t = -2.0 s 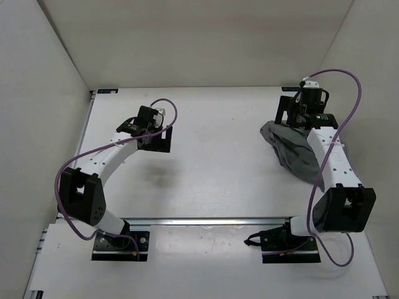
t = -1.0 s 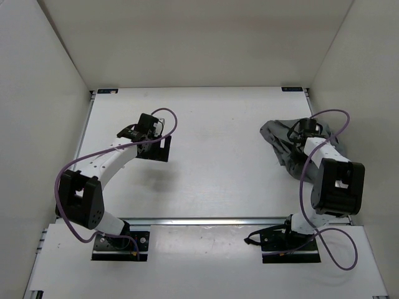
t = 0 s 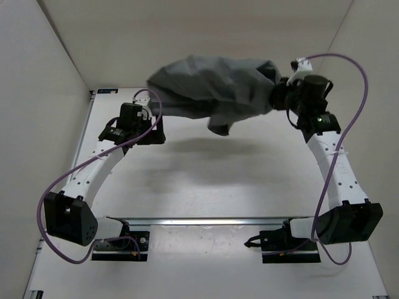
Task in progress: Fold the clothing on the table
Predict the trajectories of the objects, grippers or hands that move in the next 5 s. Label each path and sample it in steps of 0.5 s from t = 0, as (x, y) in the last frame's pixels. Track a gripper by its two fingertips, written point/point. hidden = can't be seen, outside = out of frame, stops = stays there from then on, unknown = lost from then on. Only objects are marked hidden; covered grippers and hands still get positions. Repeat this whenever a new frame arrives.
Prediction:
grey pleated skirt: (215, 89) (220, 141) (219, 107) (224, 127) (217, 122) (218, 131) (221, 143) (223, 152) (223, 152) (223, 152) (214, 148)
robot's left gripper: (144, 138)/(165, 138) (150, 147)/(171, 148) (147, 145)/(168, 145) (158, 146)/(177, 147) (170, 149)/(188, 150) (137, 125)/(159, 122) (154, 135)/(175, 135) (173, 142)/(191, 144) stops
robot's right gripper: (265, 96)/(265, 96) (239, 138)/(239, 138) (240, 85)/(240, 85) (252, 146)/(252, 146) (220, 103)/(220, 103) (242, 83)/(242, 83) (248, 150)/(254, 153) (261, 146)/(279, 149) (269, 164)/(285, 163) (266, 168)/(278, 166) (271, 159)/(271, 159)

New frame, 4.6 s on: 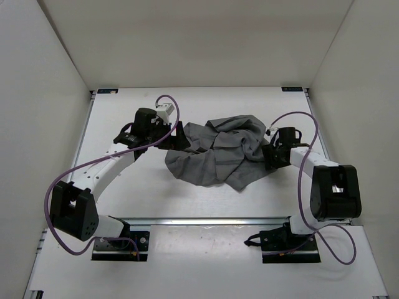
grey pleated skirt: (223, 152) (212, 147) (202, 142) (198, 132) (197, 121) (178, 132) (173, 138) (174, 138) (192, 130) (196, 140) (201, 107)
robot's left gripper: (173, 142)/(191, 144) (174, 143)/(192, 145) (176, 152)/(192, 152) (185, 144)/(199, 144) (198, 175)/(203, 164) (197, 172)/(196, 159) (198, 176)/(197, 163) (197, 164)/(196, 163) (172, 142)/(172, 142) (164, 170)/(165, 170) (165, 82)/(166, 81)
robot's right gripper: (268, 167)/(276, 165) (269, 156)/(269, 156) (212, 116)/(212, 116) (215, 90)/(215, 90) (202, 79)/(202, 79) (182, 86)/(183, 86) (182, 100)/(182, 100) (180, 101)/(180, 101) (230, 99)/(230, 99) (242, 150)/(242, 150) (248, 74)/(248, 74)

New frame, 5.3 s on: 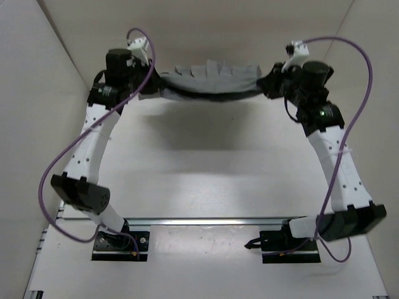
grey pleated skirt: (209, 82) (203, 168) (203, 140) (214, 85) (207, 173) (200, 176) (196, 178) (196, 178) (196, 177) (196, 174) (196, 174)
robot's left gripper: (164, 83)/(166, 83) (162, 181)/(164, 181) (171, 116)/(173, 116) (171, 89)/(172, 89) (163, 182)/(164, 182) (166, 168)/(167, 167) (160, 145)/(174, 143) (176, 167)/(176, 167) (173, 160)/(173, 160) (173, 146)/(177, 144) (166, 164)/(166, 164)
robot's right gripper: (259, 81)/(259, 81) (251, 171)/(251, 171) (254, 109)/(254, 109) (271, 91)/(271, 91) (253, 177)/(253, 177) (243, 167)/(251, 168) (242, 154)/(255, 155) (232, 165)/(232, 165) (230, 167)/(230, 167) (237, 155)/(237, 155) (237, 166)/(255, 169)

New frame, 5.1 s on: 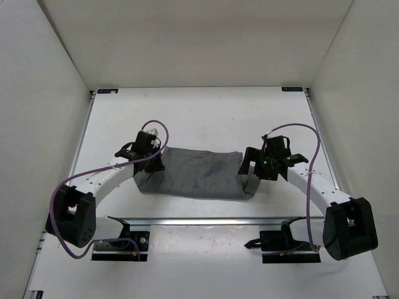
grey pleated skirt: (196, 174) (195, 174) (192, 173) (212, 160) (211, 155) (208, 155) (205, 157) (203, 158) (201, 157) (199, 156) (197, 155)
robot's left gripper: (164, 168)/(164, 168) (160, 175)/(160, 175) (159, 180)/(159, 180) (187, 172)/(187, 172) (209, 165)/(209, 165) (209, 165)/(209, 165) (188, 165)/(188, 165) (183, 177)/(183, 177) (189, 174)/(189, 174) (171, 164)/(171, 164) (186, 159)/(186, 159)
robot's right gripper: (239, 173)/(257, 177) (237, 183)/(255, 188) (237, 180)/(239, 181) (251, 156)/(252, 156) (214, 149)/(215, 149) (204, 160)/(204, 160) (199, 155)/(200, 155) (195, 153)/(195, 153) (178, 152)/(189, 151) (198, 129)/(200, 129) (209, 152)/(209, 152)

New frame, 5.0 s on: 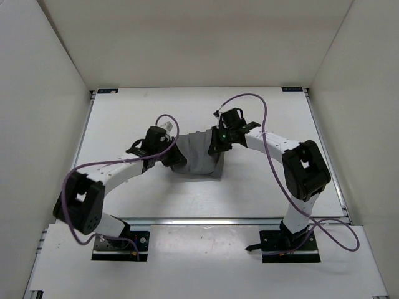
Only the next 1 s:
robot's left gripper: (186, 160)/(186, 160) (174, 162)/(176, 162) (161, 136)/(182, 135)
robot's right gripper: (209, 152)/(209, 152) (220, 148)/(220, 148) (224, 120)/(238, 120)

